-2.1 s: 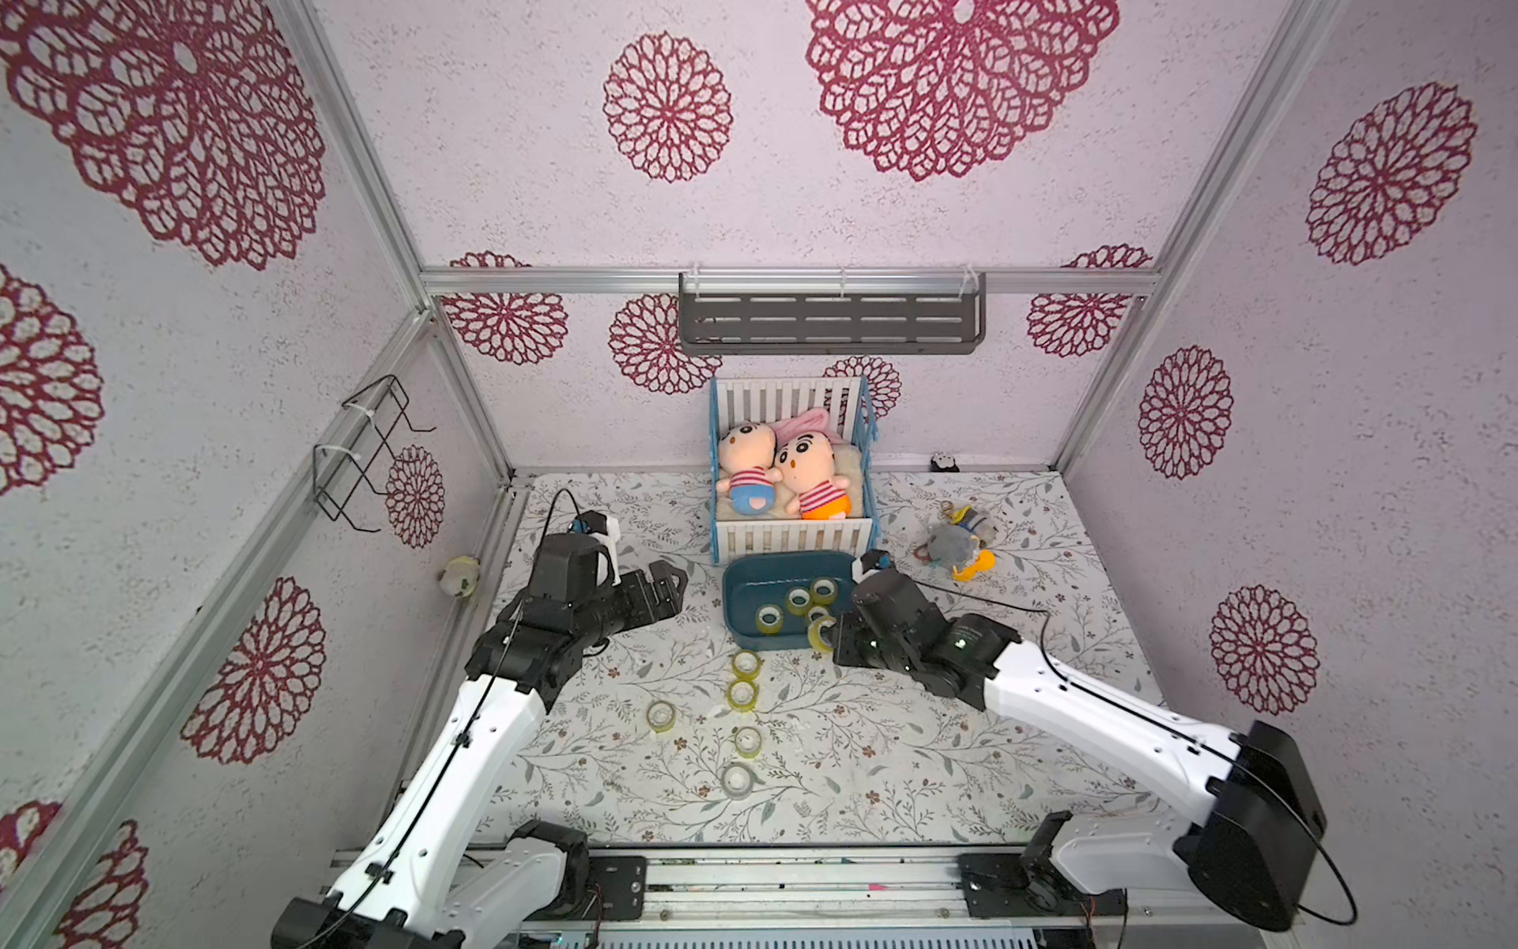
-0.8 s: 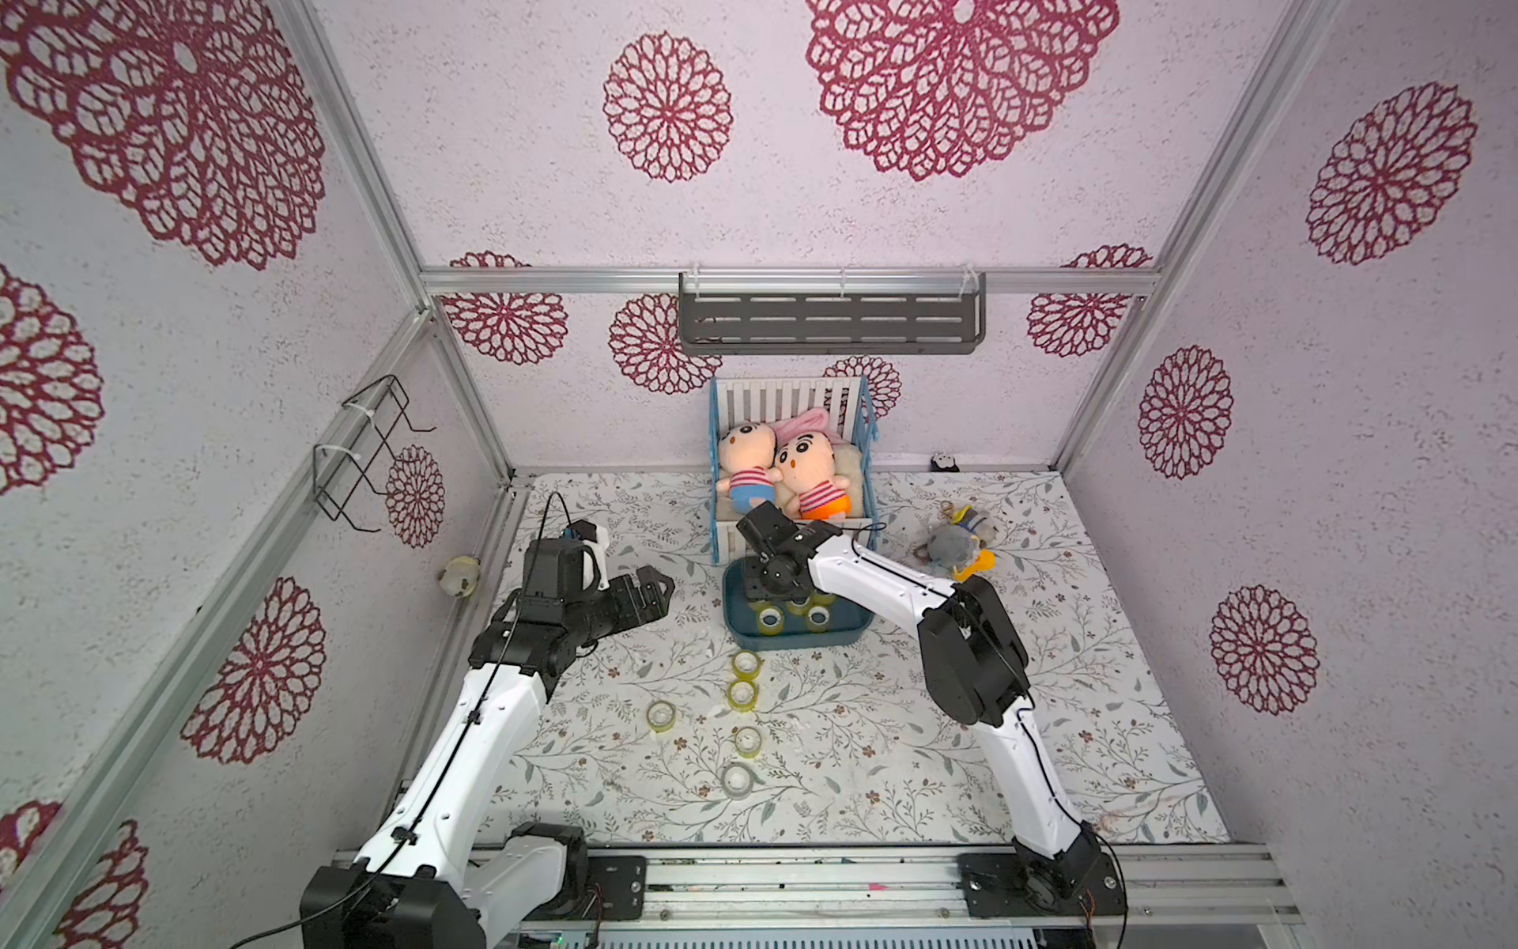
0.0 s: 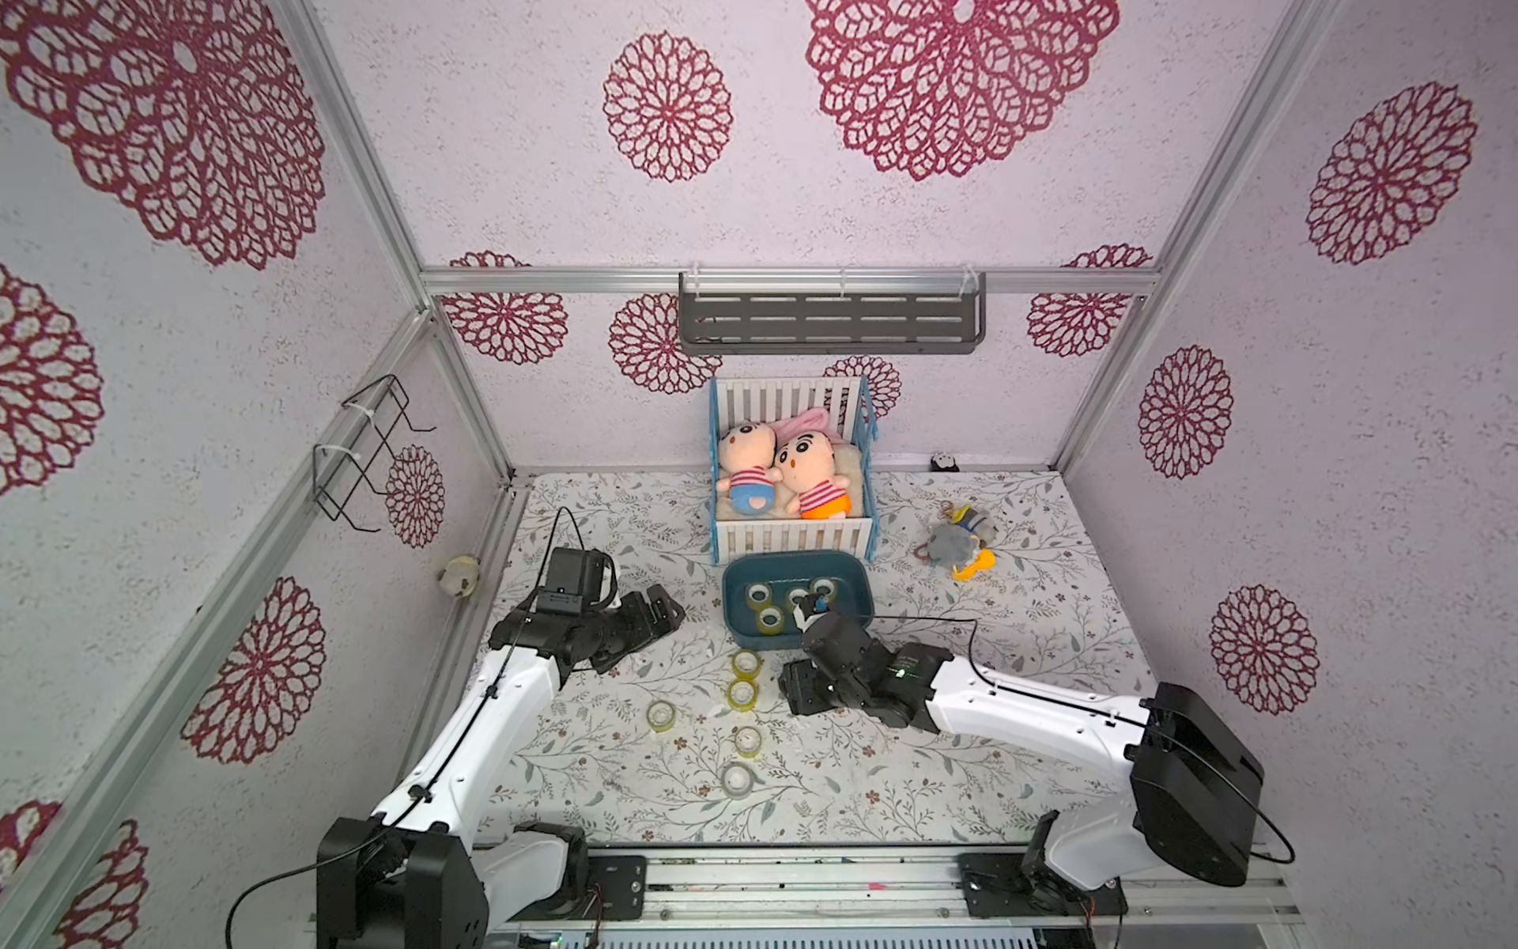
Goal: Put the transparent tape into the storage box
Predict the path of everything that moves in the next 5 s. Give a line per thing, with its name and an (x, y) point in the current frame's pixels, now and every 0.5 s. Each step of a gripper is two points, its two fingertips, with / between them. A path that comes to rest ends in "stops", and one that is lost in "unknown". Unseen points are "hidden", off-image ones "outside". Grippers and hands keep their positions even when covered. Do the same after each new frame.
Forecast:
yellowish tape roll: (742, 693) (742, 693) (750, 694) (776, 698) (803, 702) (806, 702) hidden hidden hidden hidden hidden
robot's left gripper: (636, 643)/(684, 614) (593, 686)/(645, 650) (598, 695)/(651, 658) (605, 697)/(656, 660) (611, 703)/(661, 665) (620, 736)/(667, 691) (645, 748)/(693, 707) (657, 720)/(706, 684) (631, 685)/(686, 655) (613, 677)/(668, 646) (610, 675)/(666, 646)
robot's right gripper: (781, 683)/(814, 675) (757, 711)/(804, 703) (744, 699)/(790, 694) (747, 683)/(791, 680) (824, 694)/(871, 694) (787, 713)/(823, 708) (752, 735)/(789, 723) (764, 730)/(805, 718) (770, 730)/(811, 717) (775, 734)/(814, 721) (790, 730)/(796, 728)

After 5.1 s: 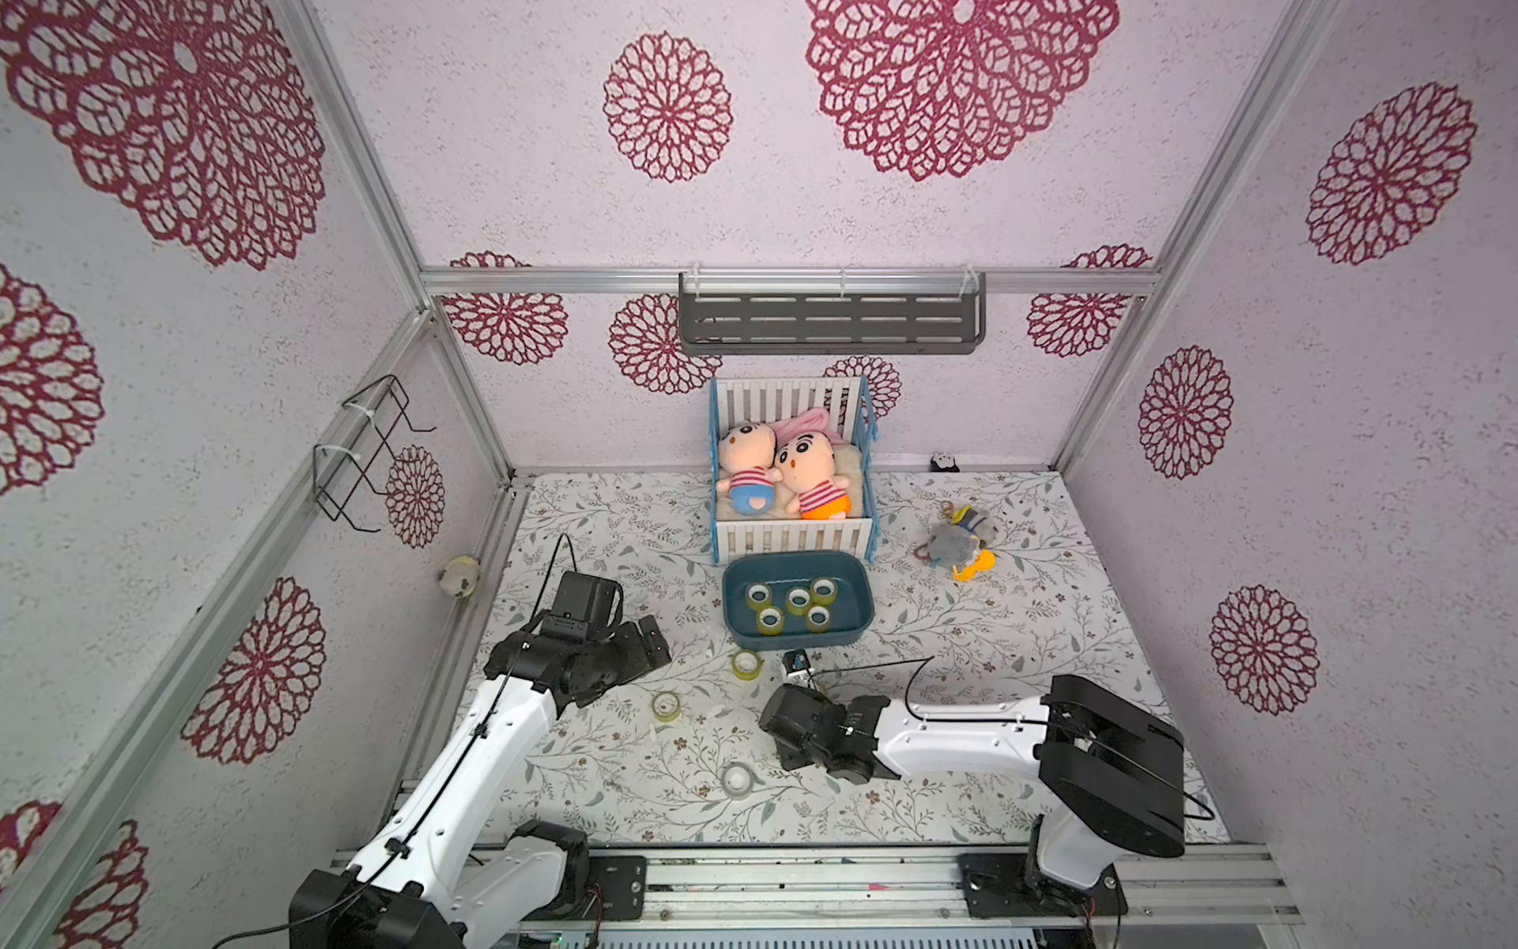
pale yellowish tape roll: hidden (847, 681) (830, 627) (799, 600) (787, 596) stops
robot's left gripper: (610, 676)/(666, 646) (630, 665)/(680, 632) (642, 627)/(692, 600) (641, 617)/(692, 598) (636, 613)/(688, 596) (639, 609)/(690, 591) (643, 621)/(694, 601) (624, 621)/(677, 605) (618, 624)/(674, 608) (611, 623)/(668, 607) (631, 644)/(688, 626)
robot's right gripper: (792, 730)/(797, 728) (832, 702)/(837, 701) (853, 608)/(858, 609) (804, 601)/(809, 601) (776, 591)/(804, 593) (809, 591)/(838, 592) (843, 674)/(876, 672) (845, 707)/(879, 708) (847, 714)/(883, 716) stops

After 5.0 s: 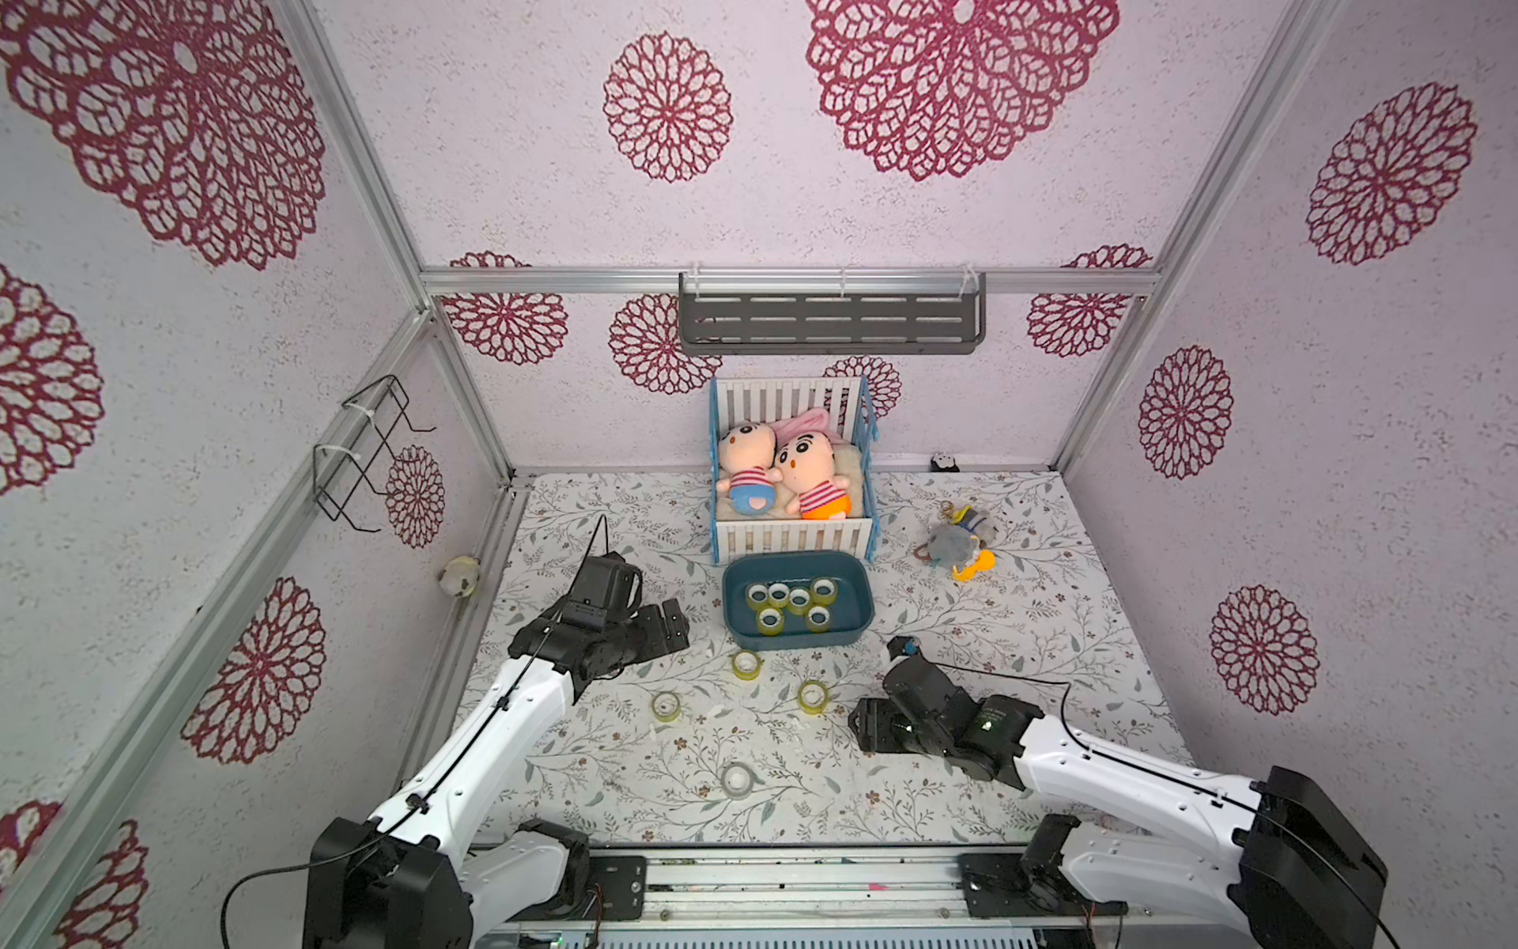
yellowish tape roll: (811, 698) (811, 698) (811, 698) (811, 698) hidden (858, 667) (843, 587) (832, 601) (838, 605) stops
robot's right gripper: (849, 722)/(886, 723) (834, 716)/(873, 716) (808, 685)/(846, 686) (821, 698)/(860, 698) (835, 697)/(858, 697) (874, 668)/(881, 669) (847, 579)/(854, 579) (843, 599)/(853, 599) (830, 580)/(865, 579) (816, 640)/(848, 640) (807, 676)/(841, 677)

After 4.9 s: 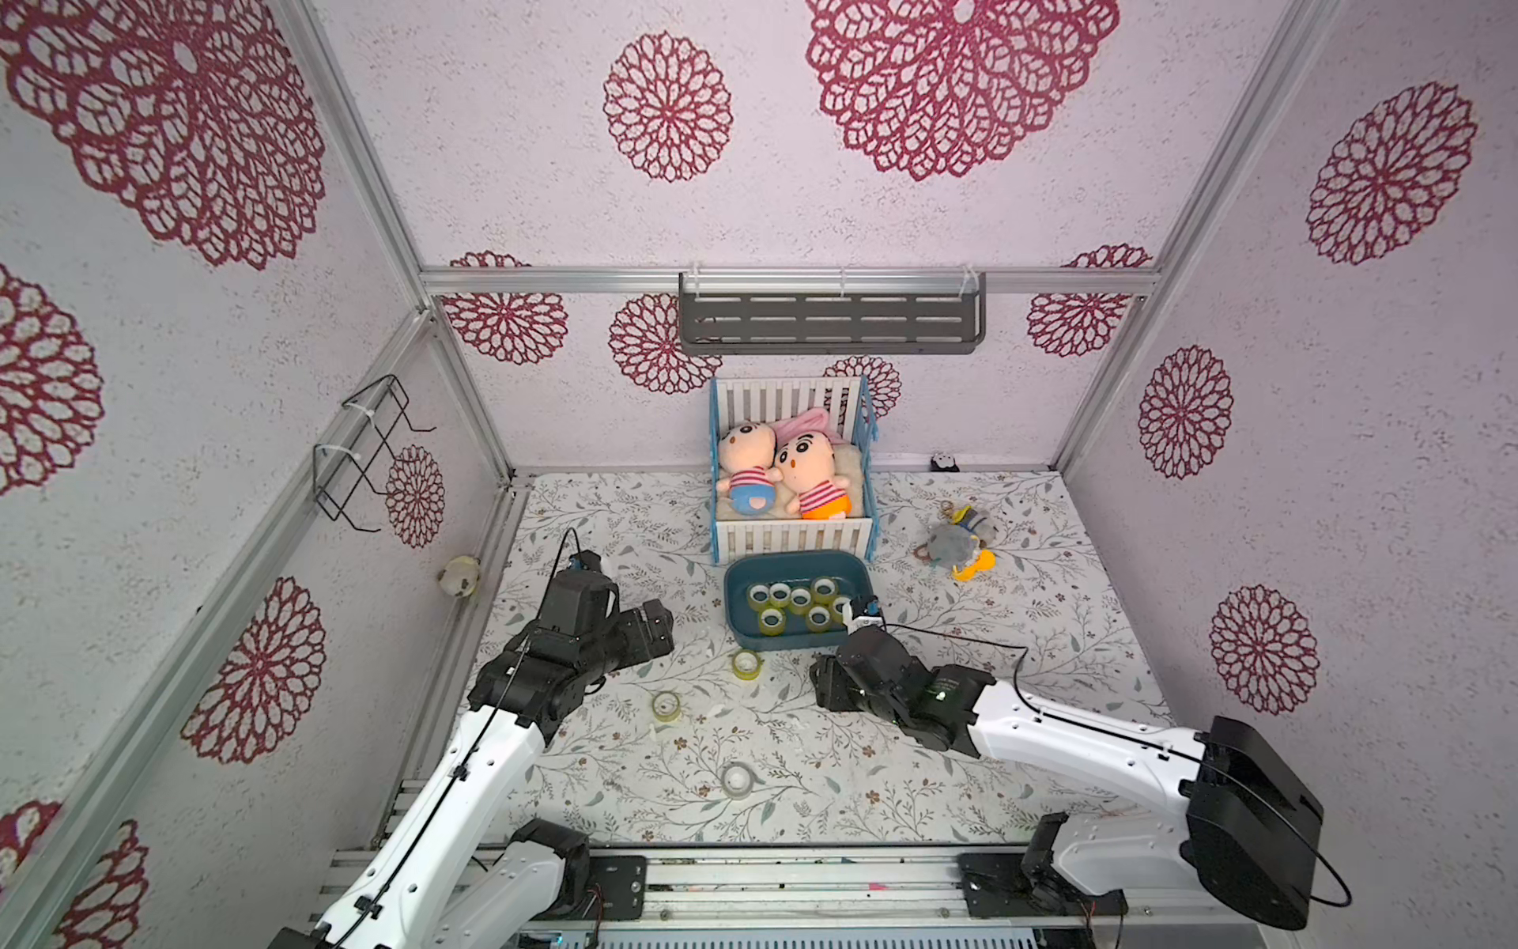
yellowish tape roll: (745, 667) (745, 667) (745, 667) (745, 667) (761, 677) (811, 703) hidden (818, 707) stops
robot's left gripper: (610, 635)/(669, 617) (612, 632)/(663, 606) (616, 632)/(666, 606) (616, 626)/(665, 601) (617, 622)/(666, 598) (619, 631)/(668, 605) (631, 703)/(677, 661) (635, 726)/(685, 687) (648, 717)/(699, 684) (672, 701)/(725, 674) (634, 670)/(689, 640)
robot's right gripper: (811, 671)/(844, 672) (762, 673)/(795, 672) (756, 679)/(791, 677) (744, 660)/(780, 663) (764, 668)/(799, 671) (822, 691)/(860, 691) (791, 713)/(827, 706) (756, 780)/(793, 763) (747, 794)/(786, 779) (740, 768)/(779, 757) (728, 769)/(766, 756)

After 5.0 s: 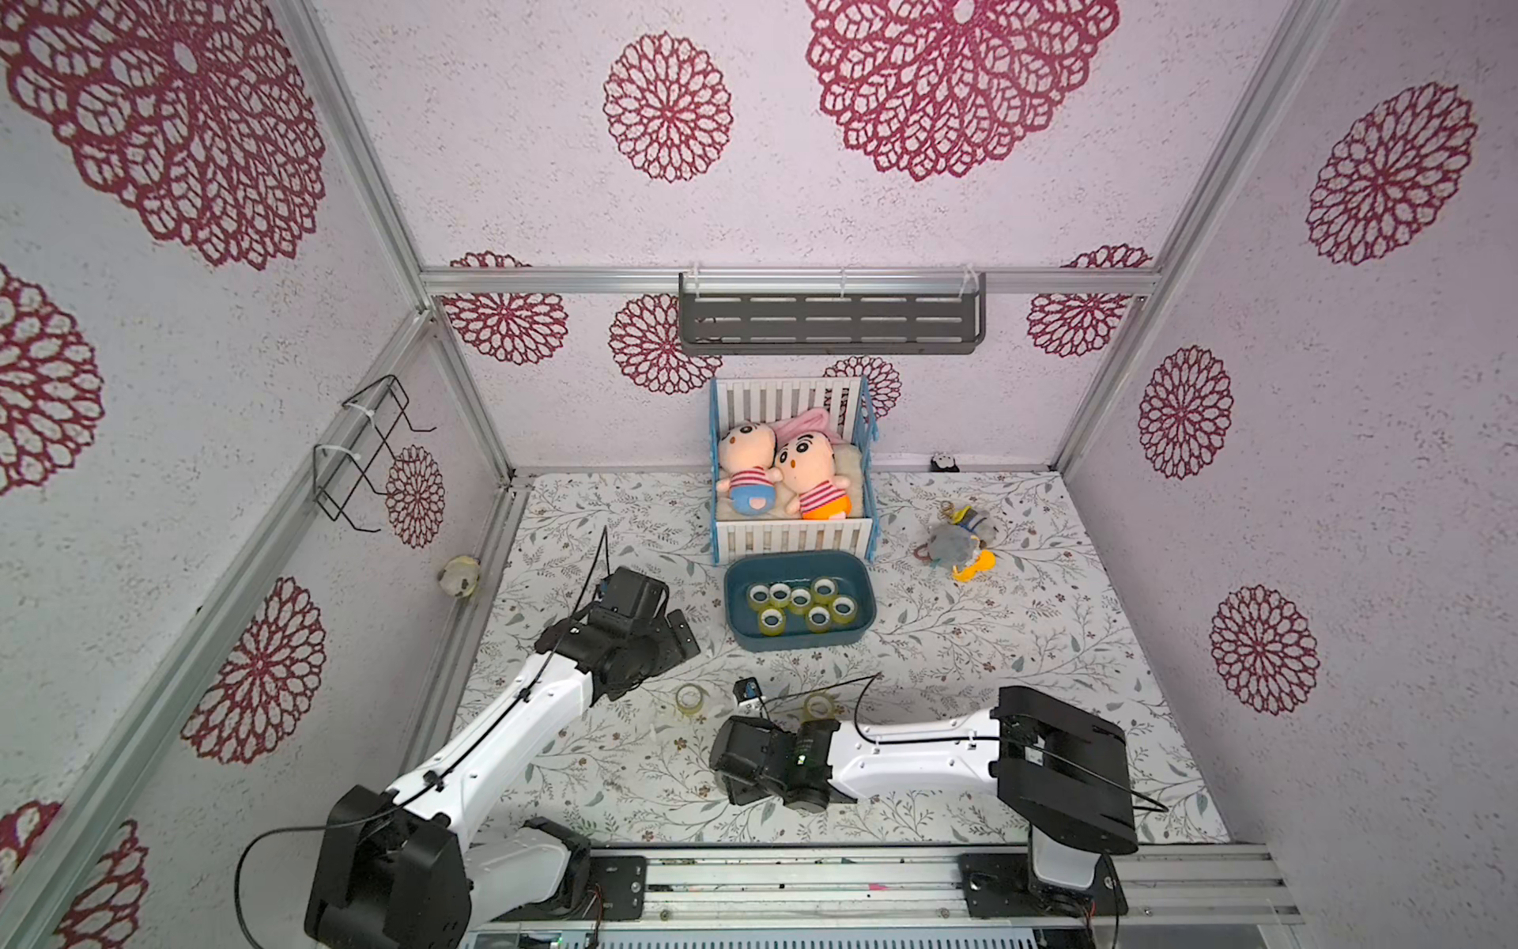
robot's left gripper: (634, 670)/(689, 640) (597, 665)/(654, 633) (592, 658)/(648, 626) (612, 635)/(660, 601) (606, 646)/(656, 613) (631, 671)/(677, 635) (660, 698)/(713, 669) (650, 722)/(709, 696) (651, 733)/(710, 707) (645, 723)/(703, 696) (641, 724)/(699, 696)
robot's right gripper: (728, 769)/(766, 756) (752, 764)/(783, 753) (786, 752)/(794, 749) (840, 588)/(848, 588) (832, 600)/(844, 600) (823, 587)/(858, 586) (859, 643)/(892, 644) (864, 702)/(896, 705) (830, 720)/(865, 721) (824, 709)/(862, 711) (847, 708)/(873, 709)

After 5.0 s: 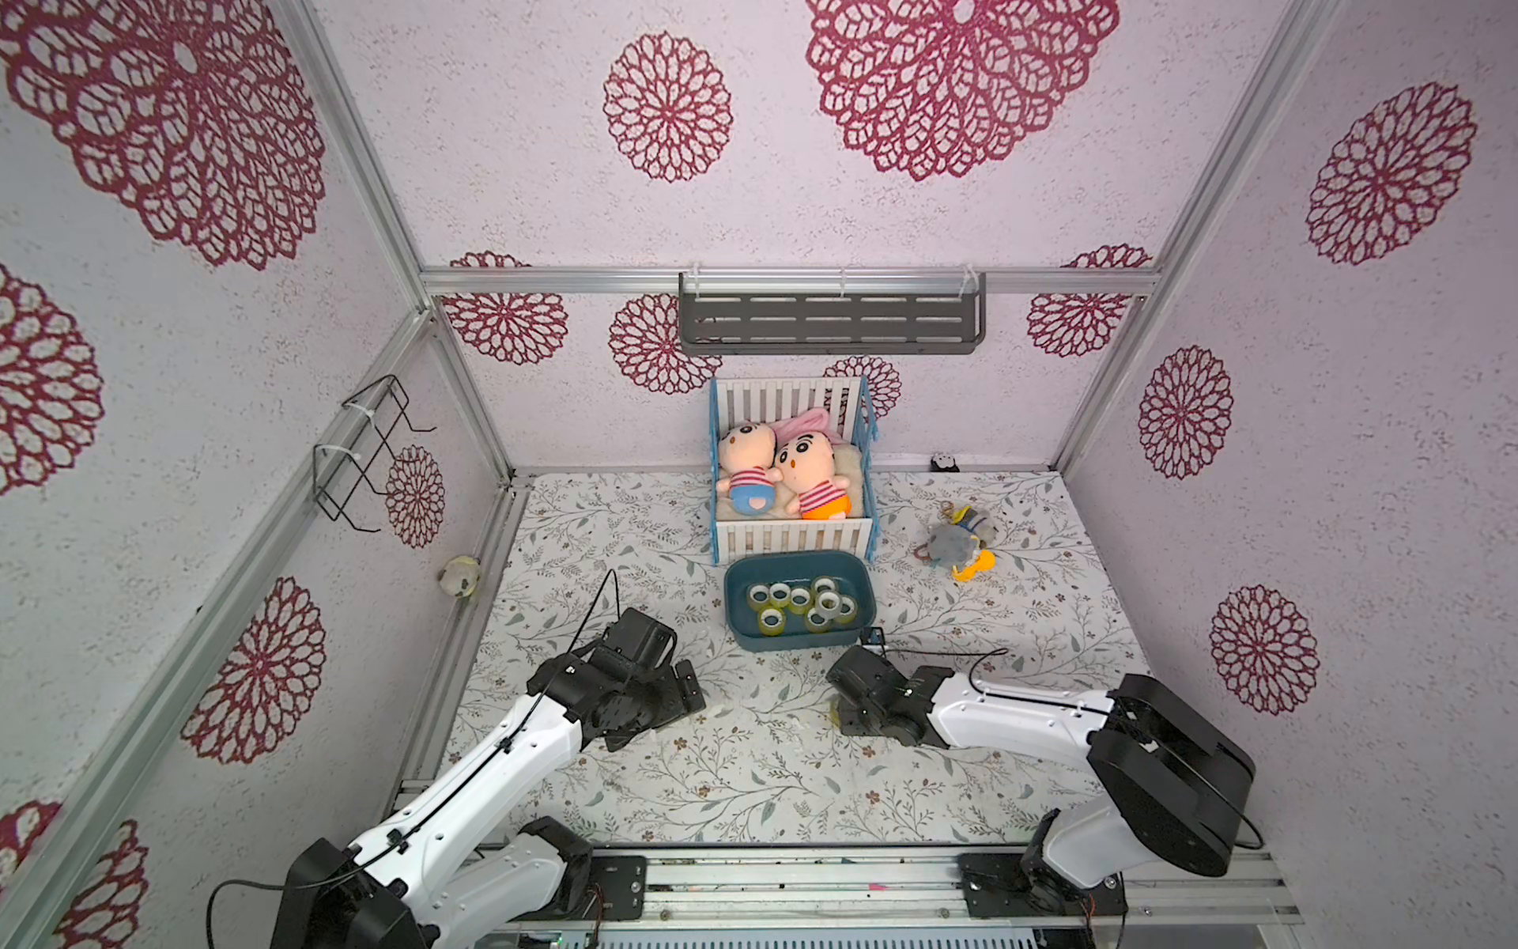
yellowish tape roll: (842, 709) (856, 711) (861, 712) (861, 712) (863, 710) (870, 705) hidden (851, 625) (836, 616) (821, 607) (821, 607)
robot's left gripper: (641, 724)/(699, 696) (642, 723)/(699, 694) (656, 728)/(712, 698) (662, 729)/(718, 700) (660, 729)/(715, 701) (659, 728)/(715, 700) (647, 708)/(701, 679) (619, 672)/(672, 639) (617, 683)/(670, 651) (605, 667)/(657, 635) (608, 704)/(655, 663)
robot's right gripper: (847, 708)/(873, 709) (875, 698)/(881, 698) (863, 705)/(898, 706) (860, 715)/(896, 715) (864, 703)/(899, 706) (877, 704)/(899, 706) (891, 705)/(900, 705) (846, 611)/(854, 612) (809, 602)/(840, 602) (805, 587)/(839, 589) (761, 697)/(796, 696)

